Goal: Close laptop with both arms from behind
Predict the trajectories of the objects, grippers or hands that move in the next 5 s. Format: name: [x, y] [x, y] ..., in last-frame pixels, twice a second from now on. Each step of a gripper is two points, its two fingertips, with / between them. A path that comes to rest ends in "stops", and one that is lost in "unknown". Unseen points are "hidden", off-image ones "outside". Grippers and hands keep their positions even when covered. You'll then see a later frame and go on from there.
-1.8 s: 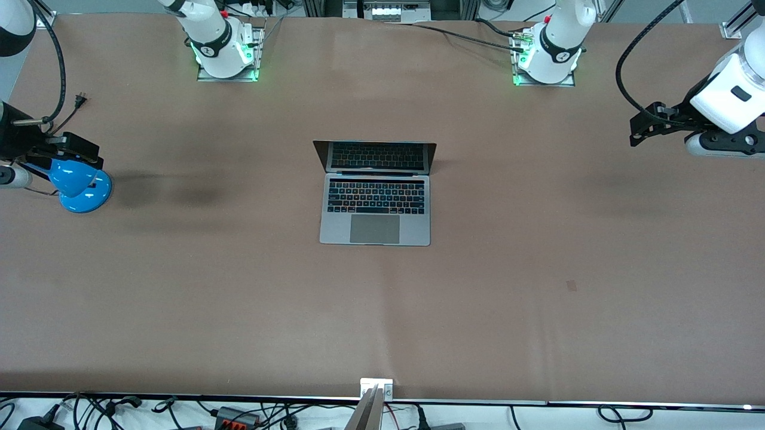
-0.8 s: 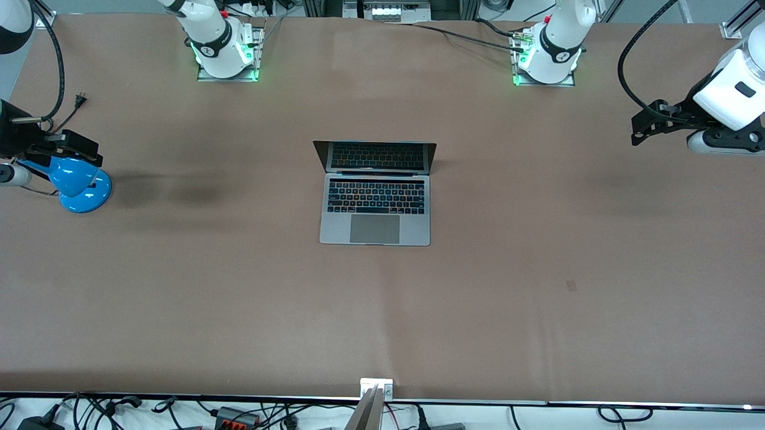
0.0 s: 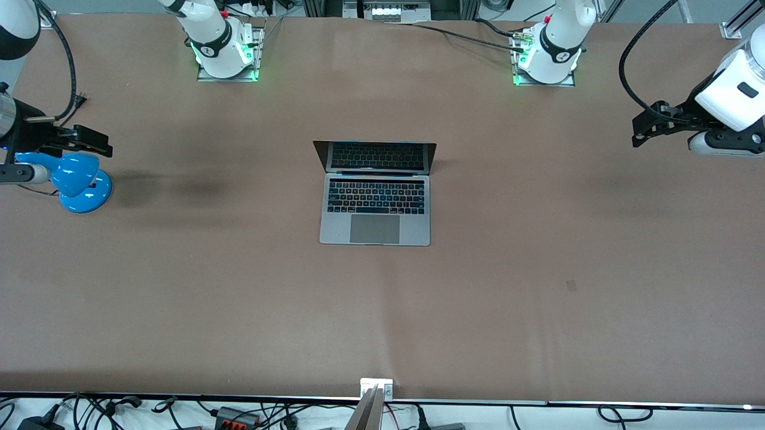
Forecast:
silver laptop: [375, 192] [375, 192] [375, 192] [375, 192] [375, 192] [375, 192] [375, 193] [375, 194] [375, 199] [375, 206] [375, 209]
robot's left gripper: [635, 143]/[686, 146] [620, 153]/[668, 156] [620, 171]/[649, 173] [581, 154]/[581, 155] [510, 137]/[510, 137] [448, 126]/[448, 126] [431, 132]/[431, 132] [417, 146]/[417, 146] [420, 155]/[420, 155] [422, 171]/[422, 171] [416, 191]/[417, 191]
robot's right gripper: [64, 153]/[110, 153] [112, 156]/[133, 154] [172, 144]/[172, 144] [217, 140]/[218, 139] [251, 120]/[251, 120] [292, 113]/[292, 113] [311, 123]/[311, 123] [320, 133]/[320, 133] [326, 149]/[327, 149] [329, 165]/[329, 165] [327, 176]/[327, 176]

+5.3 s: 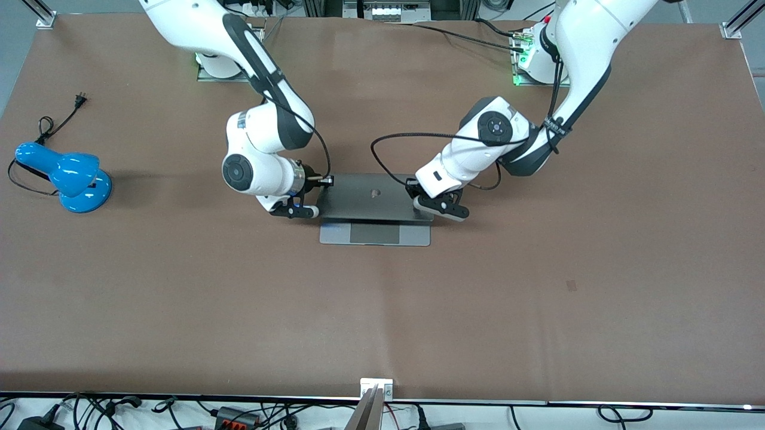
robot's left gripper: [415, 204]/[415, 204] [413, 221]/[414, 221] [408, 226]/[408, 226] [413, 230]/[414, 230] [467, 222]/[469, 223] [522, 199]/[541, 204] [558, 180]/[606, 186] [601, 177]/[649, 176] [594, 189]/[641, 188] [603, 174]/[650, 173] [613, 171]/[660, 171]
robot's right gripper: [326, 181]/[326, 181] [330, 189]/[330, 189] [330, 189]/[330, 189] [330, 189]/[330, 189] [330, 189]/[330, 189] [330, 189]/[330, 189] [330, 189]/[330, 189] [330, 189]/[330, 189] [291, 185]/[291, 185] [289, 179]/[289, 179] [288, 179]/[288, 179]

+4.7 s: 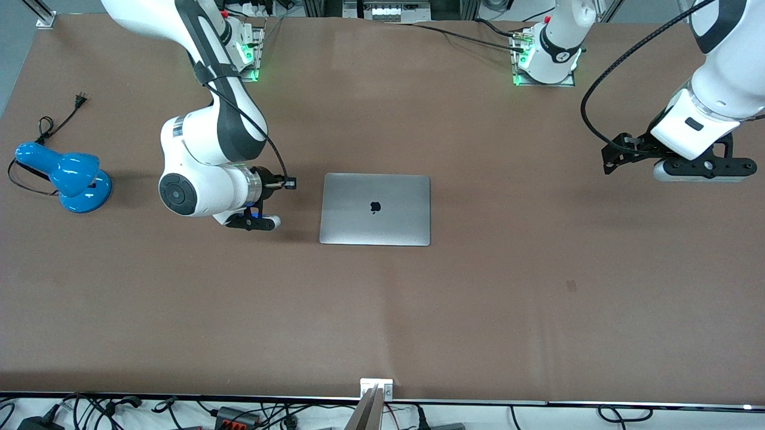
robot's left gripper: [607, 170]/[653, 171] [616, 171]/[663, 170] [629, 177]/[676, 175] [629, 178]/[676, 176] [630, 178]/[677, 176] [633, 178]/[680, 176] stops
robot's right gripper: [289, 179]/[289, 179] [283, 181]/[283, 181] [268, 184]/[269, 184] [227, 175]/[228, 175] [160, 152]/[161, 152] [147, 148]/[149, 148] [111, 154]/[144, 151] [66, 167]/[114, 163] [63, 157]/[112, 152] [43, 159]/[92, 158] [46, 159]/[94, 157]

